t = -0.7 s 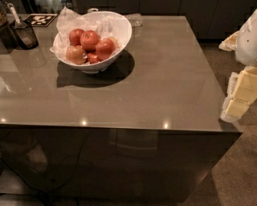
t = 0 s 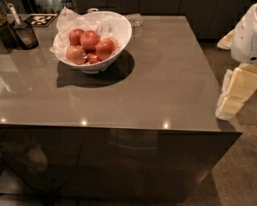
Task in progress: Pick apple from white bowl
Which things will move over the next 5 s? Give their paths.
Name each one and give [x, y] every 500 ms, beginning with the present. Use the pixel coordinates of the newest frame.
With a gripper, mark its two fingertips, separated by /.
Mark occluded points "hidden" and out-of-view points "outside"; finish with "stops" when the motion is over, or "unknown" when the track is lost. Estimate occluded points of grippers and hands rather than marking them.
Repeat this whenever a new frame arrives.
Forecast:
robot gripper: [223, 117]/[219, 45] [199, 108]/[201, 38] [174, 98]/[183, 31] [144, 73]/[157, 13] [130, 59]/[144, 4] [120, 53]/[137, 1] [108, 47]/[130, 1] [89, 38]/[118, 0] [84, 35]/[114, 0] [83, 46]/[116, 11] [85, 52]/[118, 20]

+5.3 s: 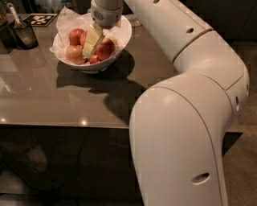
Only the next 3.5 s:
red apple: [105, 49] [105, 49] [105, 49] [106, 49] [106, 49] [101, 44] [90, 33] [84, 25]
robot gripper: [86, 57]/[119, 26] [91, 60]/[122, 31] [93, 62]/[120, 35] [99, 59]/[115, 42] [99, 59]/[114, 42] [93, 52]/[109, 35] [83, 43]/[99, 24] [76, 37]/[93, 17]

